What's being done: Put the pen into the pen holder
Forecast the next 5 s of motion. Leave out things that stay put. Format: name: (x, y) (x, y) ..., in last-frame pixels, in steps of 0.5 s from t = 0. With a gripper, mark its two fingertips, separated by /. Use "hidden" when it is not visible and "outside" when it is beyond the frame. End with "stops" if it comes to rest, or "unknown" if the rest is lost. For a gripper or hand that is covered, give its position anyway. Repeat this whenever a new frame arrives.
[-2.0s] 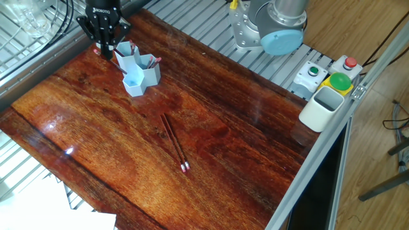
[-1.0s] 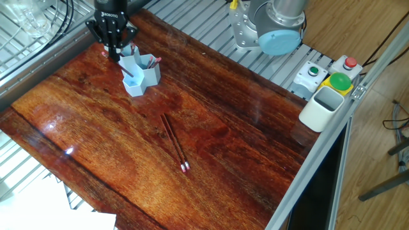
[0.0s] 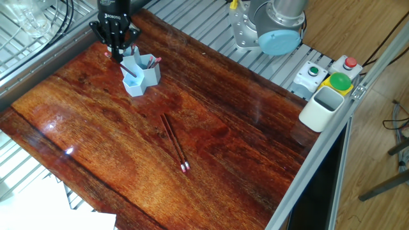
red pencil with eraser: (121, 65) (124, 73) (128, 81) (133, 93) (140, 106) (144, 117) stops
gripper: (120, 62)/(118, 62) (122, 63)/(117, 62) (123, 64)/(116, 62) (123, 64)/(116, 62) (124, 63)/(117, 62) (124, 65)/(117, 64) (123, 70)/(118, 68) (120, 65)/(119, 65) (119, 62)/(119, 62) (121, 55)/(121, 55) (119, 49)/(118, 49)

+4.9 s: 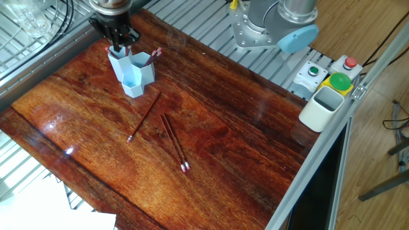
gripper: (120, 50)/(119, 50) (119, 44)/(118, 44) (120, 39)/(119, 39) (120, 33)/(119, 33) (125, 25)/(125, 24) (131, 21)/(131, 21) (133, 29)/(133, 29) (135, 36)/(134, 36) (135, 33)/(135, 33) (134, 30)/(133, 30) (133, 69)/(132, 69)

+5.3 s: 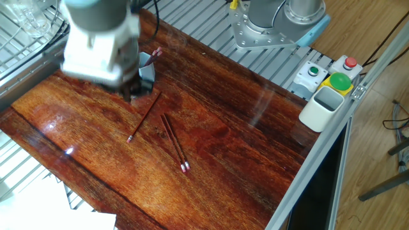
gripper: (130, 94)/(129, 94) (129, 99)/(128, 99) (132, 89)/(132, 89) (134, 95)/(128, 93) (140, 105)/(130, 102) (146, 100)/(135, 98) (151, 88)/(139, 86) (151, 83)/(138, 80) (151, 84)/(138, 82) (150, 83)/(137, 80) (147, 95)/(134, 92)

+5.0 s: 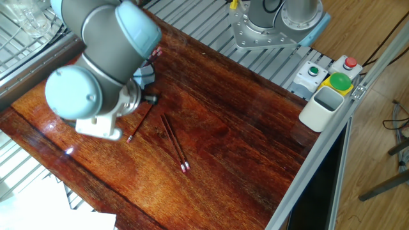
red pencil with eraser: (144, 117) (144, 117) (144, 117) (144, 117) (144, 117) (143, 117) (143, 114) (137, 108) (128, 102) (124, 97) (124, 92)
gripper: (146, 96)/(134, 94) (148, 108)/(136, 106) (148, 116)/(138, 113) (147, 118)/(138, 116) (146, 119)/(138, 117) (144, 120)/(138, 119) (140, 118)/(139, 118) (137, 111)/(137, 111) (125, 108)/(125, 108) (121, 104)/(120, 104) (122, 100)/(121, 100)

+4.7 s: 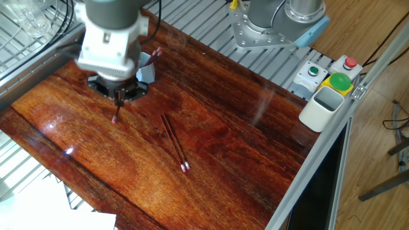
red pencil with eraser: (123, 95) (124, 91) (125, 88) (127, 85) (128, 83) (128, 80) (125, 78) (123, 74) stops
gripper: (121, 102)/(120, 102) (122, 98)/(122, 98) (123, 94)/(122, 94) (127, 93)/(127, 93) (128, 89)/(128, 89) (127, 84)/(126, 84) (123, 84)/(123, 84) (123, 75)/(123, 75) (124, 73)/(123, 73) stops

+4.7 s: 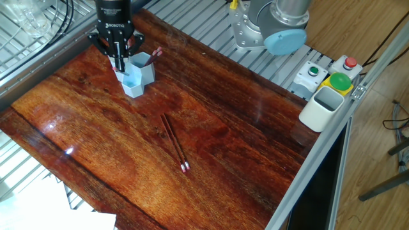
red pencil with eraser: (122, 72) (125, 71) (128, 70) (130, 71) (131, 73) (131, 74) stops
gripper: (123, 70)/(122, 70) (126, 69)/(125, 69) (130, 67)/(129, 67) (131, 68)/(131, 68) (132, 69)/(132, 70) (132, 71)/(132, 71) stops

